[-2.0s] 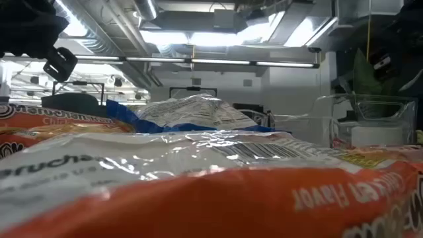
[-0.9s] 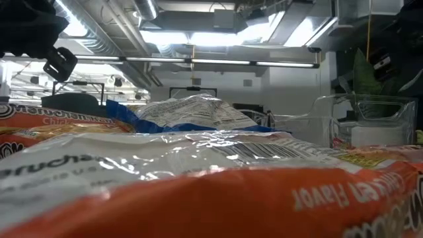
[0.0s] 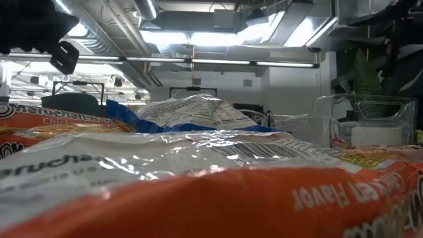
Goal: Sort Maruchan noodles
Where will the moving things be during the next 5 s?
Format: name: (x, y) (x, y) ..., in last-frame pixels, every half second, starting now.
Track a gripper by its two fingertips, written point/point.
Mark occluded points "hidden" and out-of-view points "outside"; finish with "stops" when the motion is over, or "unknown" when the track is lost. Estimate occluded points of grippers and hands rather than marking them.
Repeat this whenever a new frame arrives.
blue Maruchan noodle packet: (195, 123) (195, 123) (195, 123) (195, 123) (195, 123) (195, 123) (196, 123) (196, 123) (195, 124) (198, 119) (207, 80)
robot's left gripper: (78, 16)/(78, 16) outside outside outside outside (156, 67)/(159, 47) (160, 122)/(168, 108) (141, 126)/(154, 103) (152, 140)/(159, 130) (171, 122)/(171, 122) (199, 42)/(199, 42)
robot's right gripper: (347, 26)/(345, 39) (347, 24)/(345, 37) (347, 22)/(344, 35) (343, 37)/(343, 48) (343, 30)/(342, 48) (344, 28)/(342, 47) (344, 24)/(341, 44) (344, 25)/(341, 44) (344, 25)/(341, 44) (344, 26)/(341, 45) (343, 29)/(341, 47)

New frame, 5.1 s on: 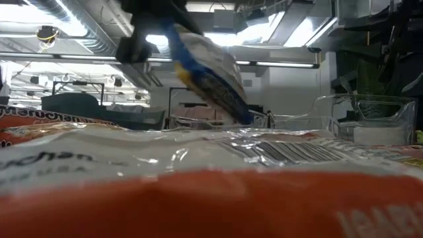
blue Maruchan noodle packet: (208, 74) (172, 52) (150, 68) (128, 85) (126, 104) (117, 114) (114, 120) (112, 122) (126, 124) (132, 124) (132, 126)
robot's left gripper: (198, 36)/(198, 36) (167, 26)/(167, 26) (141, 50)/(141, 50) (129, 70)/(129, 70) (130, 90)/(130, 90) (122, 103)/(122, 103) (113, 111)/(113, 111) (104, 109)/(104, 109) (138, 106)/(144, 106) (143, 107)/(150, 106) (142, 122)/(149, 121)
robot's right gripper: (343, 29)/(341, 48) (343, 32)/(341, 50) (342, 36)/(341, 54) (341, 39)/(342, 56) (341, 40)/(342, 57) (341, 40)/(342, 57) (341, 40)/(342, 57) (341, 44)/(343, 60) stops

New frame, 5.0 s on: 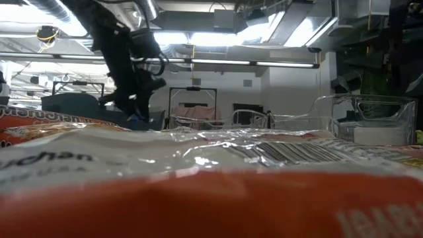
robot's left gripper: (140, 124)/(147, 123) (130, 128)/(137, 128) (157, 83)/(160, 77) (162, 1)/outside (100, 72)/(78, 53) (123, 108)/(115, 109) (122, 136)/(111, 145) (121, 139)/(117, 144) (125, 135)/(125, 135) (165, 91)/(165, 91) (173, 47)/(173, 47)
robot's right gripper: (341, 46)/(343, 62) (341, 46)/(343, 62) (341, 46)/(343, 62) (341, 46)/(343, 62) (340, 48)/(342, 63) (340, 48)/(342, 63) (340, 49)/(342, 64) (340, 49)/(342, 64) (340, 49)/(342, 64) (340, 48)/(342, 64) (338, 32)/(337, 49)

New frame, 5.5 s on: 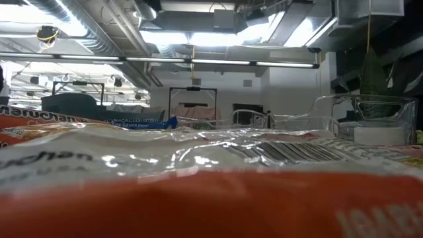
blue Maruchan noodle packet: (137, 125) (137, 125) (137, 125) (135, 126) (133, 127) (132, 128) (131, 130) (131, 132) (131, 132) hidden hidden
robot's left gripper: (158, 10)/(158, 10) (128, 63)/(128, 63) (129, 110)/(130, 108) (124, 122)/(126, 119) (123, 126)/(124, 124) (122, 126)/(124, 124) (123, 127)/(124, 125) (123, 127)/(124, 125) (123, 127)/(125, 125) (139, 102)/(140, 99) (132, 63)/(130, 57)
robot's right gripper: outside (214, 26)/(215, 32) (169, 70)/(171, 71) (167, 126)/(169, 117) (156, 141)/(160, 127) (160, 138)/(163, 129) (144, 118)/(150, 110) (151, 140)/(154, 132) (155, 136)/(155, 135) (155, 116)/(155, 116) (159, 111)/(159, 111)

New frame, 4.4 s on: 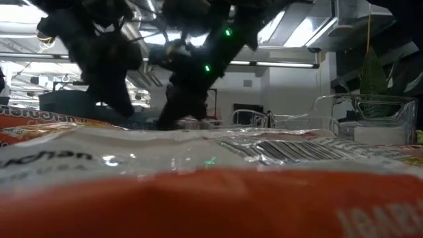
dark teal plastic bin: (102, 118) (102, 118) (101, 118) (100, 118) (100, 118) (100, 118) (100, 118) (101, 118) (100, 117) (93, 115) (81, 113)
robot's left gripper: (132, 113)/(133, 111) (142, 66)/(141, 61) (130, 90)/(132, 83) (123, 116)/(128, 111) (104, 126)/(108, 125) (131, 106)/(135, 101) (140, 121)/(145, 119) (135, 140)/(142, 139) (131, 148)/(138, 145) (128, 110)/(136, 102) (136, 59)/(136, 59)
robot's right gripper: (158, 124)/(158, 124) (156, 109)/(156, 109) (173, 123)/(179, 127) (162, 121)/(178, 128) (163, 130)/(179, 136) (156, 126)/(168, 131) (158, 129)/(165, 129) (161, 131)/(164, 127) (169, 135)/(174, 132) (167, 133)/(173, 133) (161, 129)/(168, 131)

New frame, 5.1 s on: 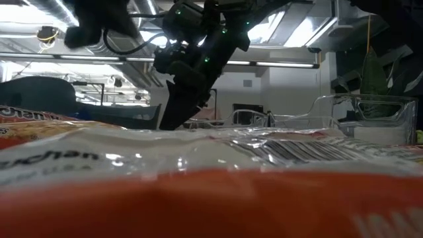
dark teal plastic bin: (78, 112) (78, 113) (82, 115) (94, 118) stops
robot's left gripper: (135, 35)/(135, 35) (53, 95)/(53, 95) (67, 139)/(67, 139) (78, 109)/(78, 109) (93, 109)/(93, 109) (114, 69)/(114, 69) (108, 92)/(108, 92) (104, 114)/(104, 114) (86, 154)/(86, 154) (130, 117)/(130, 117) (73, 118)/(73, 118)
robot's right gripper: (161, 129)/(167, 131) (162, 129)/(168, 131) (162, 129)/(167, 131) (141, 112)/(148, 118) (133, 104)/(140, 110) (139, 109)/(148, 108) (151, 105)/(152, 105) (150, 102)/(151, 102) (149, 113)/(150, 113) (151, 117)/(152, 118) (130, 97)/(131, 100)

